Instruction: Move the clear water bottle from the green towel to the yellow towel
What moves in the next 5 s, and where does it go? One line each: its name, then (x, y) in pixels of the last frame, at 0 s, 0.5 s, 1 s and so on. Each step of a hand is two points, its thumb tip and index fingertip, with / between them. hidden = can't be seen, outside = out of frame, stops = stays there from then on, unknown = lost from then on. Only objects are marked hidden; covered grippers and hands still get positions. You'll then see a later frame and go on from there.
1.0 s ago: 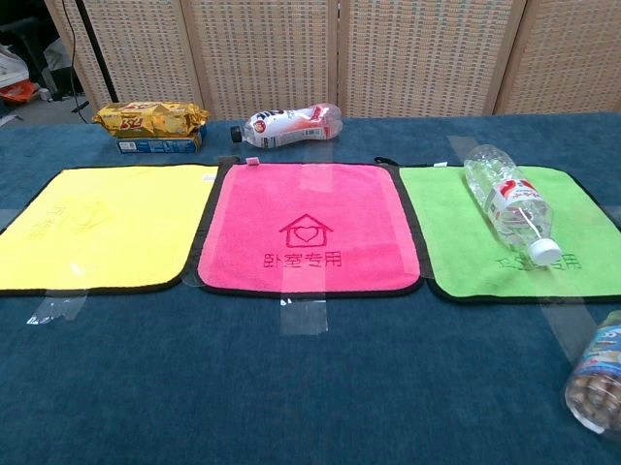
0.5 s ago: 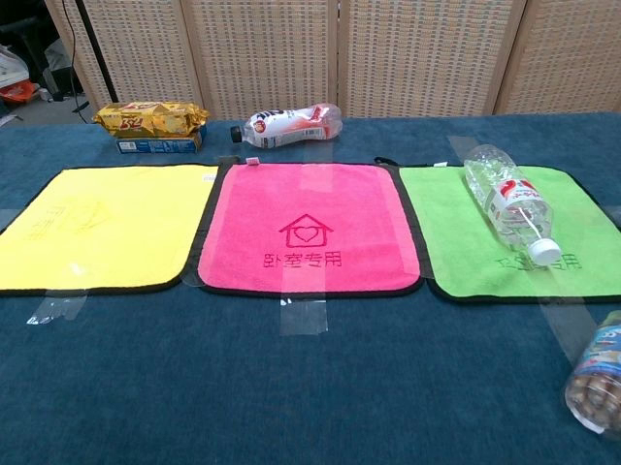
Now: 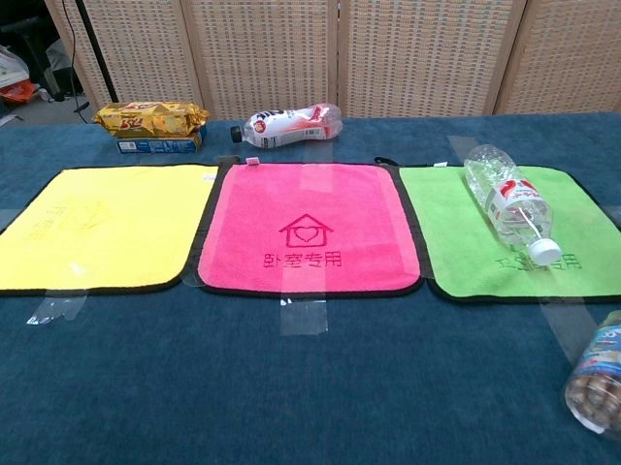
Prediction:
clear water bottle with white cap: (507, 200) (507, 200) (507, 200) (507, 200) (496, 202) (458, 206) (394, 210) (348, 214) (298, 218) stops
right robot hand: outside (574, 116)/(581, 130) (566, 128)/(574, 142) (550, 148)/(558, 162) (510, 160)/(518, 176) (462, 165)/(470, 182) (404, 168)/(412, 187) (365, 167)/(373, 186) (337, 129)/(345, 150) (437, 68)/(462, 88) (568, 34)/(619, 53)

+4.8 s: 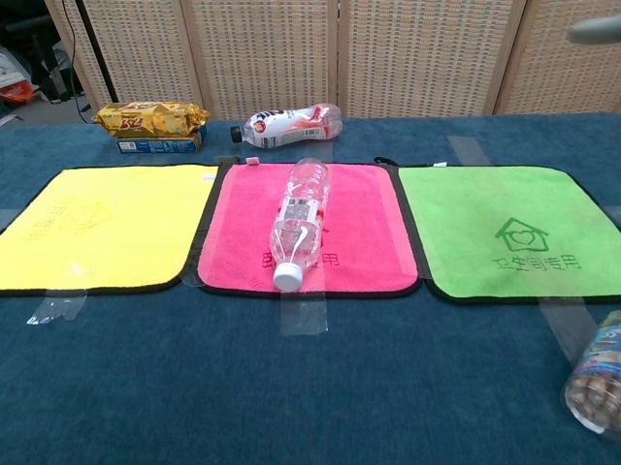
clear water bottle with white cap: (299, 218) (299, 218) (299, 218) (299, 218) (299, 218) (294, 217) (253, 211) (181, 205) (129, 202) (112, 201) (115, 201)
left robot hand: outside (50, 37)/(105, 4) (223, 129)/(294, 69) (339, 142)/(388, 167) (341, 184)/(355, 217) (330, 208)/(324, 245) (279, 203)/(268, 239) (208, 193)/(192, 225) (146, 179)/(127, 209) (64, 107)/(71, 143) (8, 39)/(43, 80)

